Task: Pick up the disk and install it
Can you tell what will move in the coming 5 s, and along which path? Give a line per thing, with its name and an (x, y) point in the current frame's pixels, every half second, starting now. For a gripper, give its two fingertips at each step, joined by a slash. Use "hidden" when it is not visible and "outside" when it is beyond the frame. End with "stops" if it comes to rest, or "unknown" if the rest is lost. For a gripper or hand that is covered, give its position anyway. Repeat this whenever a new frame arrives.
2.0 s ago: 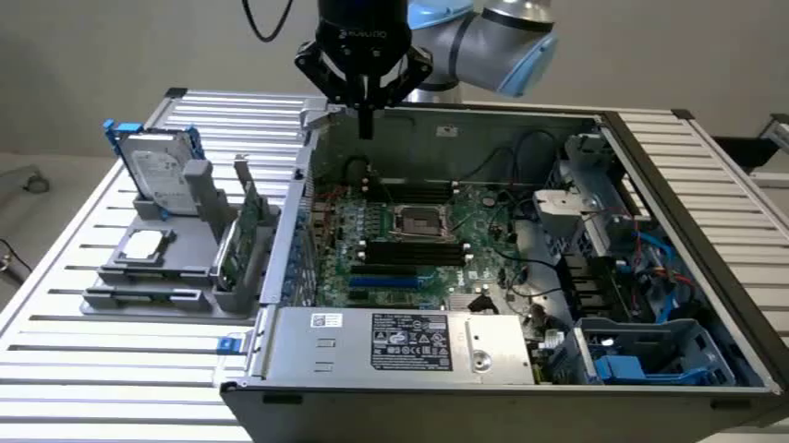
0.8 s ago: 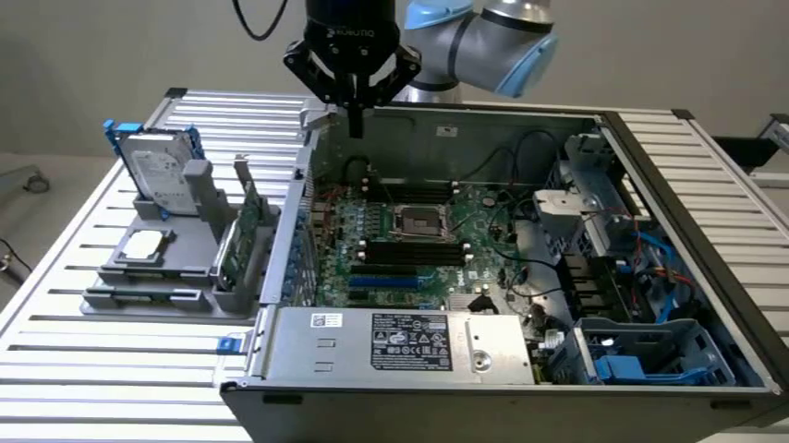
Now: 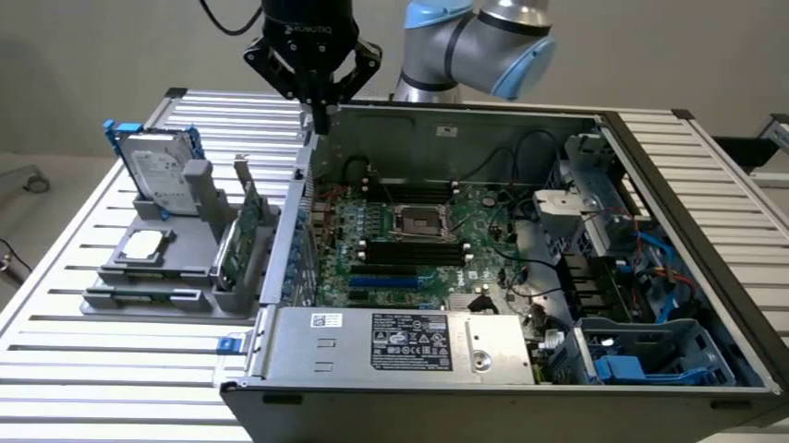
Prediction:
gripper: (326, 132)/(326, 132) (305, 130)/(305, 130) (284, 128)/(284, 128) (263, 126)/(263, 126) (242, 123)/(242, 123) (221, 121)/(221, 121) (201, 119)/(201, 119) (183, 118)/(183, 118) (170, 116)/(169, 116) (163, 113)/(163, 113) (157, 110)/(157, 110)

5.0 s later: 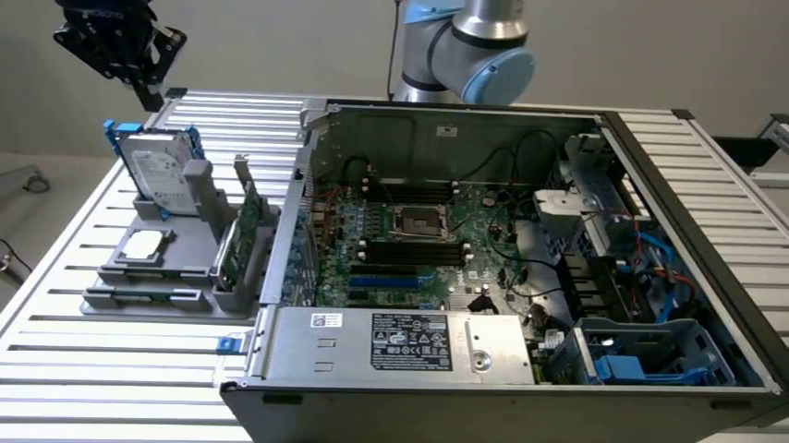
gripper: (157, 110)/(157, 110) (151, 107)/(150, 107) (143, 103)/(143, 103) (135, 100)/(135, 100) (130, 98)/(130, 98) stops

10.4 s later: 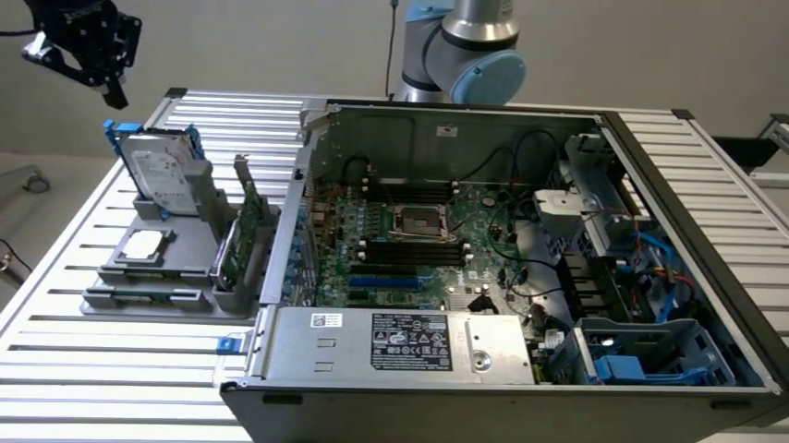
gripper: (120, 107)/(119, 108) (124, 108)/(124, 108) (125, 109)/(124, 109) (124, 109)/(124, 109) (124, 110)/(124, 110) (124, 110)/(124, 111) (124, 111)/(124, 111) (126, 108)/(122, 115) (128, 103)/(119, 121) (130, 105)/(119, 128) (132, 112)/(121, 134)

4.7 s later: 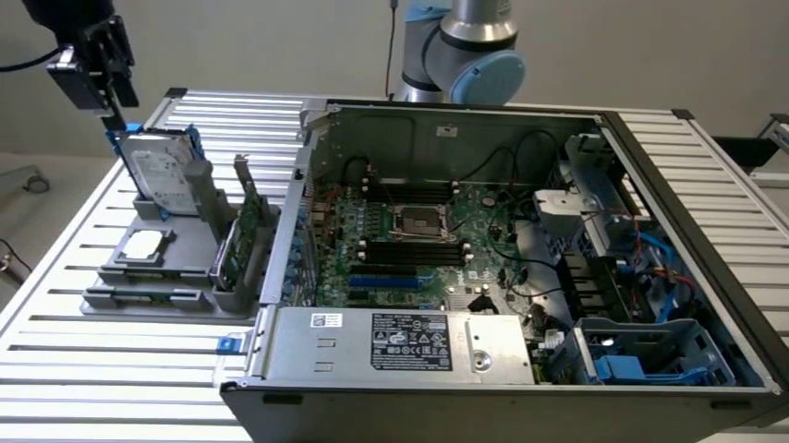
gripper: (131, 108)/(120, 130) (133, 114)/(122, 136) (134, 119)/(123, 141) (137, 123)/(126, 145) (141, 127)/(131, 149) (143, 130)/(132, 152) (144, 132)/(132, 154) (145, 134)/(133, 156) (146, 137)/(134, 159) (147, 141)/(136, 163) (148, 144)/(137, 166)

